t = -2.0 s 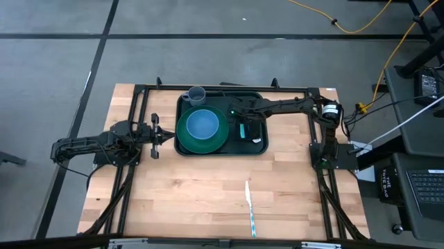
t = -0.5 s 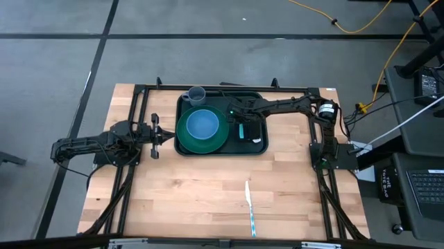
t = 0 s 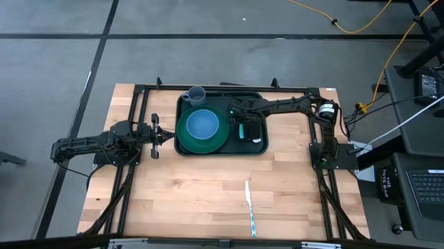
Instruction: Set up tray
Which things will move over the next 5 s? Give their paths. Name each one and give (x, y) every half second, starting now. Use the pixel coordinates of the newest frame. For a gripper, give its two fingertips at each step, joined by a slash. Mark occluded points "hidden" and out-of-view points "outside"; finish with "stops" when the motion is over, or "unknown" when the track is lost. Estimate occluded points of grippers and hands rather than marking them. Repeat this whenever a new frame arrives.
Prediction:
robot's right gripper: (239, 119)/(242, 119) (239, 118)/(242, 118) (240, 111)/(243, 111) (239, 126)/(239, 126) (241, 164)/(241, 163) (253, 189)/(253, 189) (252, 210)/(252, 210) (255, 222)/(255, 221) (252, 219)/(253, 218) (249, 218)/(253, 215) (247, 213)/(253, 208)

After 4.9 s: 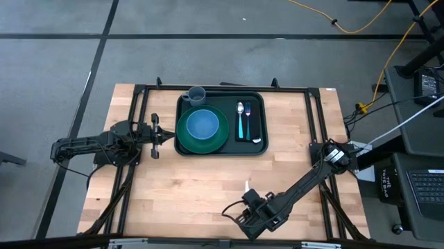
knife with blue patterned handle: (250, 209) (250, 209) (250, 209) (250, 208) (251, 208) (252, 208) (253, 207) (253, 192) (253, 184) (252, 179) (250, 148)
robot's right gripper: (247, 213)/(253, 208) (249, 214)/(255, 210) (251, 211)/(257, 207) (257, 208)/(262, 203) (257, 209)/(260, 205) (257, 208)/(257, 207) (258, 206)/(258, 205) (256, 192)/(257, 191) (253, 184)/(253, 183) (249, 179)/(249, 178) (249, 153)/(250, 153)

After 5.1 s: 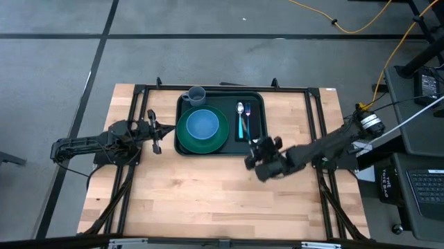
knife with blue patterned handle: (250, 140) (252, 129) (254, 118) (255, 120) stops
robot's right gripper: (250, 145)/(251, 145) (253, 121)/(254, 121) (255, 118)/(255, 118) (255, 123)/(255, 123) (255, 124)/(255, 124) (254, 124)/(256, 124) (253, 124)/(256, 124) (255, 114)/(257, 113) (241, 121)/(241, 121) (252, 120)/(252, 119) (265, 123)/(265, 123)

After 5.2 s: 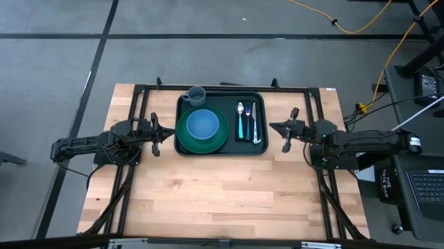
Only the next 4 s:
robot's right gripper: (270, 124)/(270, 123) (269, 139)/(269, 138) (269, 139)/(269, 139) (272, 150)/(272, 149) (282, 158)/(282, 157) stops

